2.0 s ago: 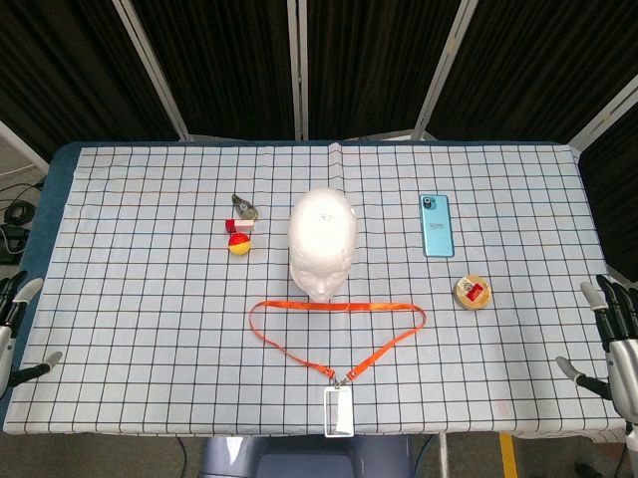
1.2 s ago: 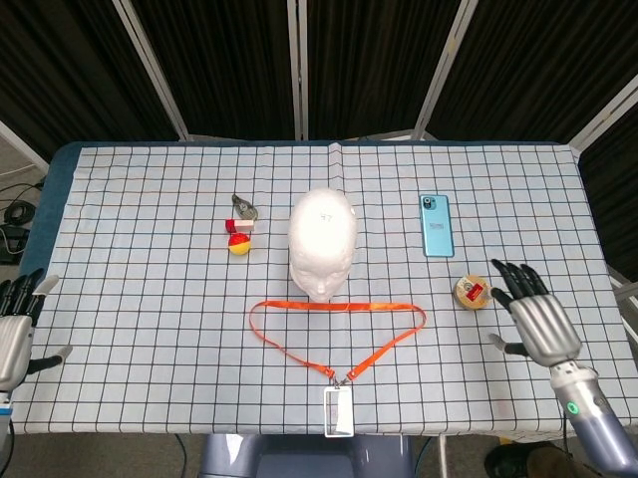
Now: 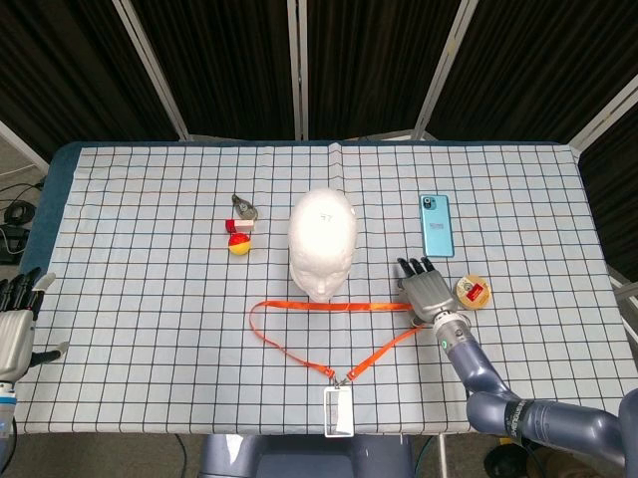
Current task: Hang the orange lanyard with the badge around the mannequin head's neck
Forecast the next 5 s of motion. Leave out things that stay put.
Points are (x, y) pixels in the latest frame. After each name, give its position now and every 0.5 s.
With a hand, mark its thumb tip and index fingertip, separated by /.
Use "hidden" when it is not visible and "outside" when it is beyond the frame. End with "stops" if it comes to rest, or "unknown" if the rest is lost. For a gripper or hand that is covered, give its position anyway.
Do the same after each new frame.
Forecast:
orange lanyard with badge: (338, 361) (338, 361) (337, 361) (337, 362) (336, 362) (336, 362) (336, 362) (335, 363) (335, 366) (333, 364) (327, 340)
left robot hand: (67, 344)/(54, 274) (68, 345)/(55, 275) (84, 342)/(74, 272) (181, 305)/(189, 265) (238, 304)/(246, 283) (259, 310)/(272, 297) (264, 312)/(273, 303) (265, 310)/(269, 308) (263, 311)/(267, 308) (254, 308)/(258, 305) (243, 283)/(246, 279)
right robot hand: (412, 314)/(401, 298) (414, 314)/(408, 304) (414, 315)/(409, 308) (412, 318)/(408, 313) (406, 318)/(402, 314) (404, 319)/(400, 315) (405, 319)/(401, 315) (405, 319)/(401, 315) (410, 319)/(406, 315) (406, 317)/(402, 313) (394, 301)/(391, 296)

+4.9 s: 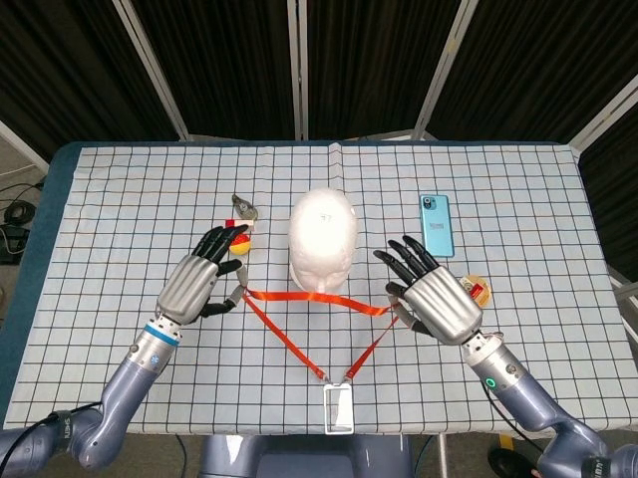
orange lanyard with badge: (328, 353) (323, 292) (323, 272) (331, 237) (351, 250) (353, 259) (353, 259) (353, 259) (353, 259) (353, 259) (352, 273)
left robot hand: (242, 290)/(245, 286) (245, 255)/(248, 252) (242, 218)/(245, 214) (239, 196)/(242, 191) (251, 216)/(240, 153) (226, 219)/(222, 150) (140, 274)/(134, 201) (95, 323)/(80, 249) (91, 319)/(76, 246) (92, 317)/(77, 244) (95, 318)/(81, 245)
right robot hand: (397, 309)/(393, 304) (384, 271)/(382, 265) (399, 229)/(398, 224) (417, 179)/(417, 173) (410, 202)/(417, 132) (440, 189)/(437, 138) (480, 252)/(460, 211) (434, 310)/(405, 281) (378, 321)/(354, 301) (374, 325)/(353, 305) (378, 355)/(353, 337)

